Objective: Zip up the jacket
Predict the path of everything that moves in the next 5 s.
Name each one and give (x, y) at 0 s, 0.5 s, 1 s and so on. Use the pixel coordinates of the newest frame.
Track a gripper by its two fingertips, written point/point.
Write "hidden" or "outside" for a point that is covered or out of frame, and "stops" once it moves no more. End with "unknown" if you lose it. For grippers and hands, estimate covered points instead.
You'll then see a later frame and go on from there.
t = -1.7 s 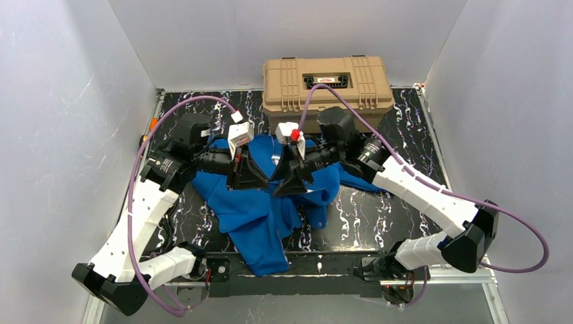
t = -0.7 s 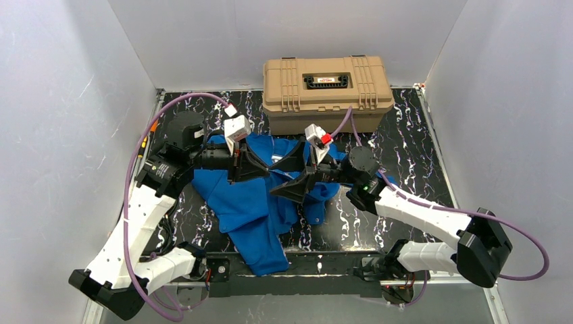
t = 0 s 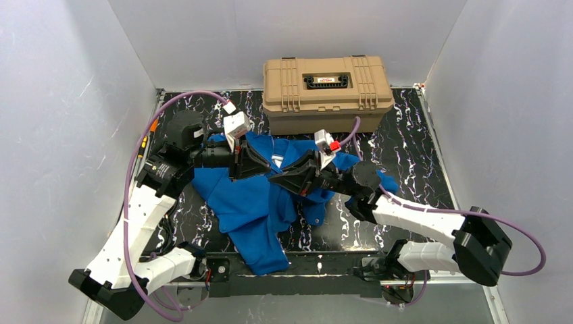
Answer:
blue jacket: (269, 189) (269, 189) (269, 189) (269, 188) (270, 186) (270, 184) (271, 182) stops
left gripper: (270, 171)/(270, 168) (271, 177)/(269, 166) (271, 183)/(267, 164) (271, 210)/(269, 191) (272, 242)/(273, 229) (274, 236)/(277, 225) (276, 224)/(279, 214) (272, 182)/(273, 175) (273, 193)/(275, 184) (272, 193)/(278, 177) (270, 194)/(280, 171)
right gripper: (269, 181)/(269, 178) (275, 178)/(275, 175) (280, 175)/(280, 172) (295, 177)/(295, 175) (311, 181)/(311, 178) (313, 175)/(313, 173) (316, 170)/(316, 167) (317, 167)/(317, 164) (315, 172)/(315, 170) (314, 176)/(314, 173) (313, 179)/(313, 176)

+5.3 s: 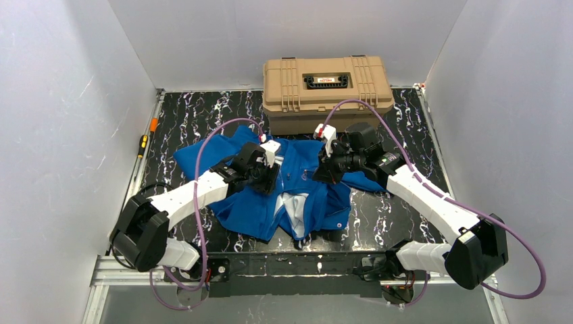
blue jacket: (275, 182) (275, 182) (275, 182) (275, 182) (275, 182) (275, 181) (282, 171) (279, 162) (278, 168) stops
left gripper: (270, 193)/(279, 170) (268, 190)/(275, 172) (273, 193)/(277, 181) (273, 193)/(277, 184) (270, 192)/(274, 186) (263, 190)/(269, 181) (265, 162)/(269, 151) (254, 180)/(269, 150) (253, 204)/(266, 187) (256, 206)/(267, 190) (265, 205)/(269, 191)
right gripper: (312, 179)/(312, 176) (312, 179)/(312, 176) (312, 179)/(312, 176) (312, 179)/(312, 176) (312, 179)/(312, 176) (312, 178)/(312, 175) (303, 155)/(303, 153) (301, 140)/(301, 137) (308, 159)/(308, 156) (311, 166)/(311, 163) (311, 166)/(311, 163)

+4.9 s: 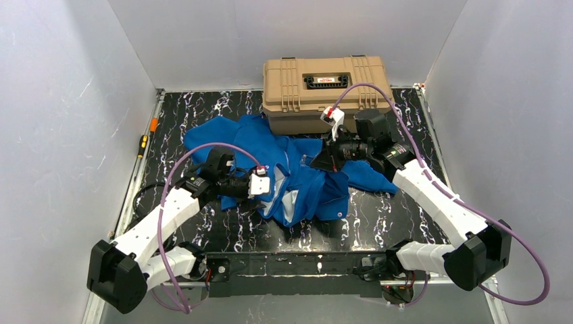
left gripper: (264, 206)/(269, 191) (270, 202)/(274, 191) (269, 206)/(272, 190) (264, 208)/(261, 171) (264, 207)/(266, 174) (264, 202)/(262, 164) (261, 200)/(261, 169) (260, 193)/(262, 169) (254, 203)/(259, 176) (255, 204)/(260, 181) (263, 186)/(265, 178)

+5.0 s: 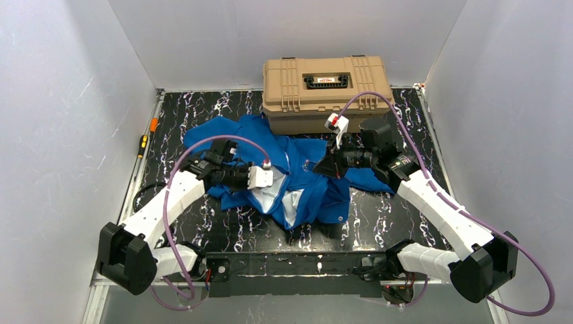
left gripper: (263, 184)/(265, 178) (273, 169)/(273, 165) (279, 163)/(279, 160) (279, 164)/(279, 161) (279, 167)/(279, 165) (278, 168)/(278, 166) (282, 146)/(282, 143) (282, 150)/(282, 147) (284, 153)/(284, 150) (282, 158)/(282, 155) (281, 162)/(281, 159)
right gripper: (312, 171)/(312, 168) (312, 172)/(312, 169) (311, 172)/(311, 170) (310, 173)/(310, 171) (310, 174)/(310, 171) (310, 174)/(310, 171) (305, 176)/(305, 174) (303, 154)/(303, 152) (298, 160)/(298, 158) stops

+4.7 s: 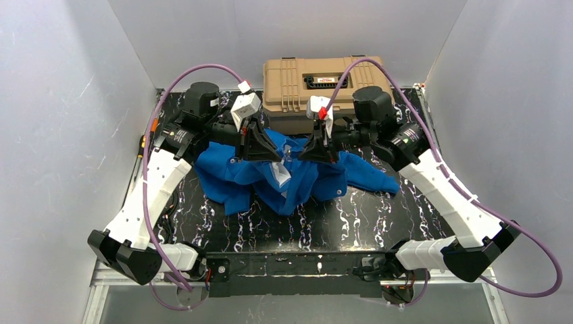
left gripper: (281, 161)/(281, 158) (281, 163)/(281, 160) (281, 164)/(281, 161) (280, 164)/(280, 161) (280, 164)/(280, 161) (280, 165)/(280, 162) (281, 167)/(281, 165) (279, 170)/(279, 167) stops
right gripper: (297, 159)/(297, 157) (296, 164)/(296, 161) (294, 168)/(294, 165) (294, 169)/(294, 166) (295, 168)/(295, 166) (295, 168)/(295, 166) (294, 170)/(294, 167) (293, 172)/(293, 169) (291, 174)/(291, 171) (289, 176)/(289, 173) (288, 177)/(288, 175)

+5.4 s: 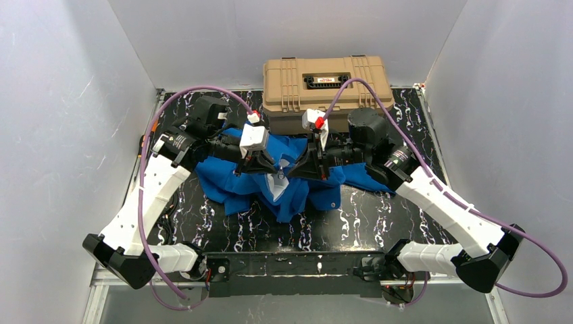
left gripper: (278, 173)/(278, 170) (277, 178)/(278, 168) (274, 185)/(276, 162) (272, 183)/(274, 160) (274, 177)/(274, 162) (274, 175)/(275, 170) (277, 180)/(278, 176) (281, 185)/(282, 181) stops
right gripper: (286, 177)/(286, 175) (286, 178)/(286, 175) (285, 178)/(285, 175) (285, 177)/(285, 174) (285, 176)/(285, 174) (285, 177)/(285, 173) (287, 178)/(290, 167) (288, 179)/(294, 161) (290, 184)/(302, 153) (286, 191)/(292, 171) (283, 195)/(285, 184)

